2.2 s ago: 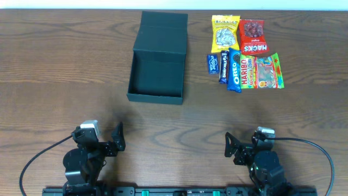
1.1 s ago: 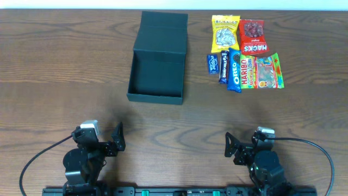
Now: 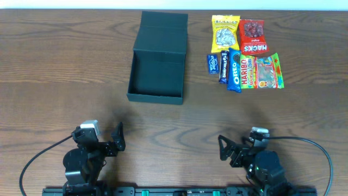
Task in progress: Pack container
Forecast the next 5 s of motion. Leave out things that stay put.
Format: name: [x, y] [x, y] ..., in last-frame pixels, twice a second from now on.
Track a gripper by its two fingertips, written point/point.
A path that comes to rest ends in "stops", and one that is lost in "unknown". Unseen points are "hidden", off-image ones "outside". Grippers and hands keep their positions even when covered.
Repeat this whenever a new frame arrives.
green Haribo bag: [262, 71] [262, 71] [262, 71] [254, 65] [235, 48] [217, 32] [180, 41] [182, 38] [192, 34] [206, 31] [208, 33]
left gripper: [121, 123]/[120, 134] [121, 123]/[120, 134] [121, 123]/[120, 134] [122, 123]/[121, 134] [122, 123]/[121, 134] [122, 123]/[121, 134] [122, 123]/[121, 134] [121, 122]/[120, 134] [120, 104]/[119, 115] [119, 75]/[117, 85] [121, 57]/[120, 61]
right gripper: [220, 136]/[226, 143] [229, 106]/[245, 103] [255, 71]/[263, 65] [247, 62]/[250, 51] [234, 46]/[237, 37] [221, 29]/[223, 23] [182, 36]/[185, 32] [183, 34]/[186, 29] [194, 31]/[196, 26] [209, 28]/[212, 24] [212, 30]/[214, 26]

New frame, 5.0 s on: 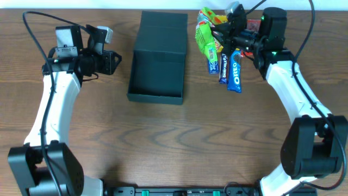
dark green box with hinged lid: [158, 60] [160, 60] [163, 59] [169, 59] [174, 59] stops
green Haribo bag: [208, 33] [209, 33] [210, 33] [200, 42] [187, 54] [169, 73] [167, 77] stops
left gripper: [121, 57]/[120, 61] [127, 61]/[126, 65] [133, 65]/[133, 70] [133, 62]/[132, 67] [128, 59]/[127, 64] [103, 38]/[102, 42] [101, 36]/[100, 40] [104, 38]/[103, 41] [127, 42]/[126, 46] [143, 44]/[141, 48] [144, 43]/[142, 47]
right gripper: [212, 30]/[214, 26] [213, 30]/[215, 26] [214, 30]/[216, 26] [203, 40]/[205, 35] [189, 51]/[191, 46] [166, 71]/[168, 65] [166, 75]/[165, 63] [197, 64]/[201, 60] [224, 60]/[235, 61] [229, 63]/[240, 63] [232, 61]/[242, 61]

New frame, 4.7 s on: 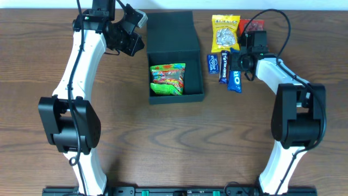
blue Oreo pack: [234, 70] [239, 66] [199, 53] [191, 72] [190, 76] stops
yellow candy bag: [225, 34] [225, 34] [225, 34] [225, 34] [225, 34] [225, 34] [225, 32] [226, 29] [207, 24] [189, 41] [172, 64]
left gripper: [144, 44]/[142, 48] [145, 43]/[142, 47] [145, 41]/[142, 45] [145, 40]/[143, 44] [147, 41]/[145, 45] [154, 43]/[153, 48] [157, 44]/[155, 48] [157, 43]/[156, 47] [142, 29]/[141, 34] [131, 24]/[130, 28] [122, 21]/[121, 25]
right gripper: [229, 64]/[240, 64] [234, 59]/[244, 59] [192, 47]/[203, 45] [186, 61]/[196, 61] [194, 44]/[205, 44] [210, 38]/[226, 38] [217, 38]/[229, 38] [220, 35]/[230, 35] [206, 30]/[216, 30] [188, 43]/[198, 43] [170, 60]/[180, 60]

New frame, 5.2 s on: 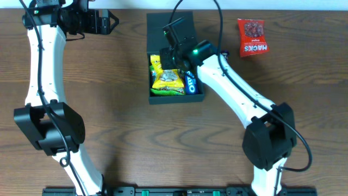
red Hacks bag: [253, 38] [253, 38] [253, 38] [253, 38] [253, 38] [253, 38] [253, 37] [252, 35] [244, 35] [188, 55] [168, 73]
right gripper: [164, 65]/[173, 65] [164, 77]/[173, 75] [163, 80]/[172, 77] [169, 72]/[178, 70] [176, 65]/[185, 63] [202, 50]/[214, 50] [240, 32]/[256, 33] [244, 36]/[253, 36] [237, 34]/[246, 34] [179, 53]/[190, 53] [159, 68]/[170, 68]

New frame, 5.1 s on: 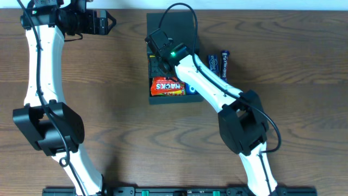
Dairy Milk chocolate bar: [224, 67] [224, 67] [224, 67] [224, 67] [224, 67] hidden [224, 67] [224, 67] [225, 67] [225, 60] [209, 63]
right gripper: [158, 72]/[169, 72] [152, 74]/[166, 74] [155, 81]/[163, 77] [154, 76]/[162, 73] [161, 73]/[169, 69] [180, 57]/[188, 55] [218, 54]/[229, 54] [220, 60]/[230, 60] [221, 60]/[228, 60] [221, 52]/[227, 52] [205, 53]/[212, 53]

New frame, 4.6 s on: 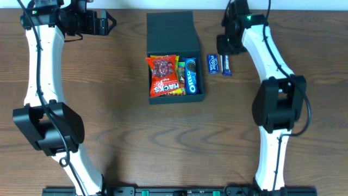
Dairy Milk chocolate bar: [225, 59] [205, 64] [189, 69] [184, 74] stops
small blue Eclipse pack: [213, 64] [213, 64] [213, 64] [213, 64] [216, 67] [218, 69] [210, 70] [198, 71] [187, 72] stops
left gripper: [116, 21]/[115, 24] [116, 21]/[115, 24] [116, 21]/[115, 24] [116, 21]/[115, 24] [116, 21]/[115, 24] [116, 21]/[115, 24] [114, 19]/[114, 23] [113, 17]/[112, 21] [111, 15]/[110, 19] [146, 30]/[144, 33] [142, 38]/[141, 41]
right gripper: [221, 51]/[227, 51] [201, 54]/[208, 53] [190, 54]/[198, 54] [212, 47]/[222, 47] [212, 56]/[222, 56] [213, 65]/[223, 64] [213, 56]/[223, 56] [214, 43]/[223, 43] [214, 29]/[223, 30] [213, 38]/[215, 40] [205, 39]/[207, 42]

